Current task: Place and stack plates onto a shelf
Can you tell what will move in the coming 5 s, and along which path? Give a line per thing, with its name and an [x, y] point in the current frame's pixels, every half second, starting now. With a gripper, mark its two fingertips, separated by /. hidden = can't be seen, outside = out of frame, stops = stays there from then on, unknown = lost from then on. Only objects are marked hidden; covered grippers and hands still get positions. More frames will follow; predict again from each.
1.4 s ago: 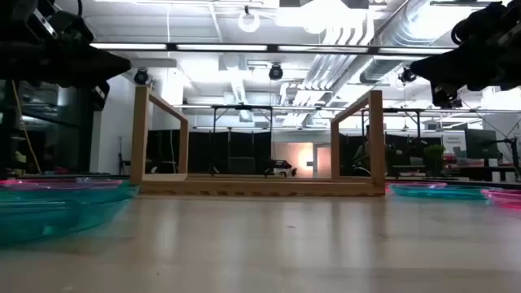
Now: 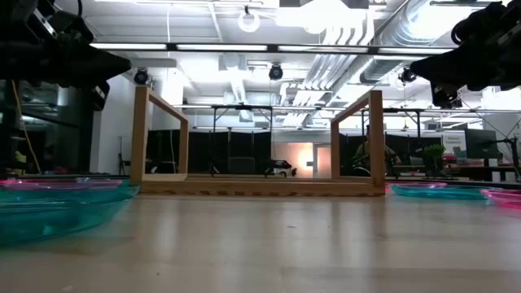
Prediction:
robot's right gripper: [411, 71]/[411, 71] [411, 71]/[411, 71] [411, 71]/[411, 71] [411, 71]/[411, 71] [411, 71]/[411, 71] [411, 71]/[411, 71] [411, 71]/[411, 71] [411, 71]/[411, 71] [411, 71]/[411, 71] [406, 27]/[406, 28] [402, 71]/[414, 76]

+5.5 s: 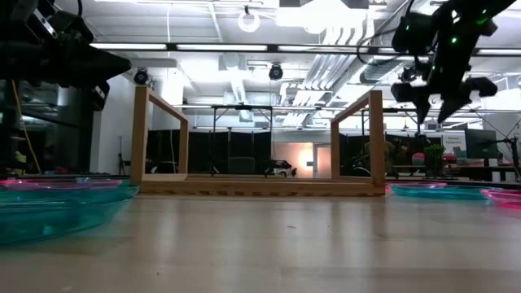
pink plastic plate: [413, 187] [413, 187] [413, 187] [411, 187] [408, 182] [403, 167] [397, 141] [381, 90] [333, 67] [302, 83] [297, 121]
robot's right gripper: [422, 124]/[439, 123] [437, 177]/[457, 177] [430, 187]/[449, 192] [442, 188]/[443, 188] [445, 182]/[445, 182] [432, 159]/[432, 159] [433, 144]/[433, 144] [415, 75]/[415, 75] [354, 56]/[354, 56] [315, 55]/[315, 55] [307, 101]/[307, 101]

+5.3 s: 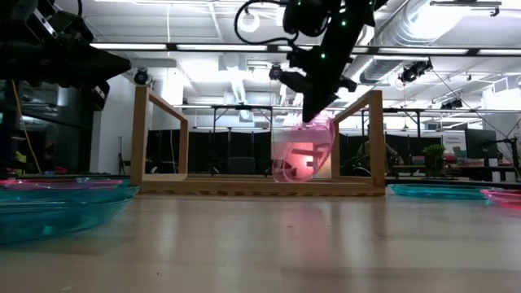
pink plastic plate: [304, 149] [301, 160] [299, 172] [296, 183] [296, 183] [296, 183] [301, 183] [308, 183] stops
robot's right gripper: [306, 121]/[306, 121] [314, 128]/[314, 128] [303, 124]/[305, 123] [243, 113]/[251, 116] [233, 169]/[239, 165] [249, 173]/[250, 172] [257, 183]/[257, 183] [260, 171]/[260, 171] [295, 89]/[295, 89] [350, 15]/[350, 15] [365, 11]/[365, 11]

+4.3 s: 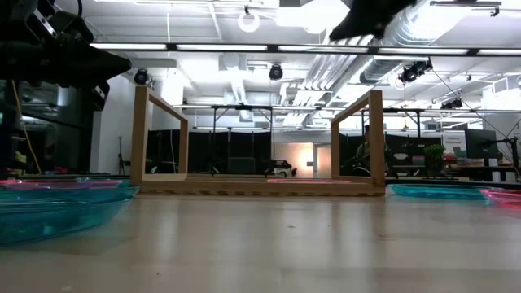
robot's left gripper: [131, 67]/[131, 67] [131, 67]/[131, 67] [134, 34]/[134, 34] [151, 33]/[151, 32] [135, 99]/[143, 100] [122, 144]/[132, 144] [121, 162]/[131, 162] [120, 163]/[124, 166] [129, 173]/[133, 177] [126, 179]/[131, 183] [130, 180]/[135, 185]
robot's right gripper: [331, 40]/[331, 40] [363, 13]/[363, 13] [366, 12]/[366, 12] [363, 18]/[363, 18] [356, 34]/[356, 34] [350, 49]/[350, 49] stops

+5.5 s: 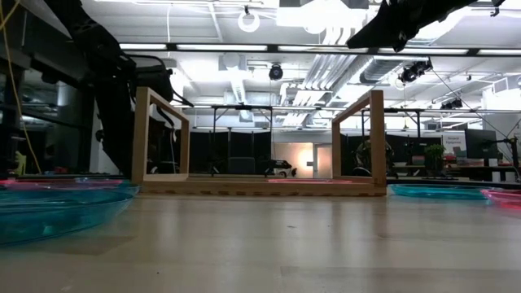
teal plastic plate: [109, 182] [109, 182] [109, 171] [107, 157] [107, 145] [130, 114] [189, 96] [228, 100] [229, 140] [221, 169] [222, 176]
robot's left gripper: [124, 182]/[128, 187] [125, 185]/[125, 185] [130, 163]/[130, 163] [125, 138]/[125, 138] [128, 122]/[128, 122] [144, 91]/[144, 91] [194, 69]/[194, 69] [239, 77]/[239, 77] [238, 129]/[238, 129] [229, 162]/[229, 162] [231, 166]/[231, 166]

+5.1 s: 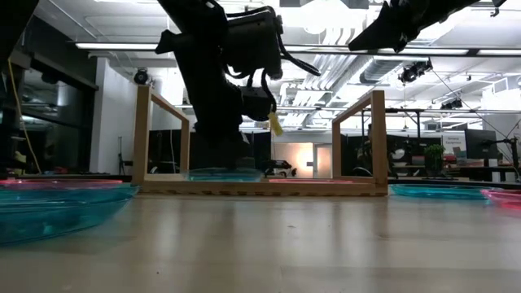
robot's left gripper: [233, 167]/[233, 168] [234, 108]/[238, 112] [207, 17]/[209, 8] [175, 29]/[180, 22] [178, 39]/[181, 31] [178, 35]/[180, 27] [178, 35]/[180, 27] stops
robot's right gripper: [350, 49]/[350, 49] [350, 48]/[350, 48] [350, 48]/[350, 48] [349, 46]/[349, 46] [363, 68]/[363, 68] [374, 67]/[374, 67] [390, 94]/[395, 95] [440, 162]/[452, 161] [436, 179]/[449, 179] [434, 186]/[447, 186] [437, 195]/[451, 196]

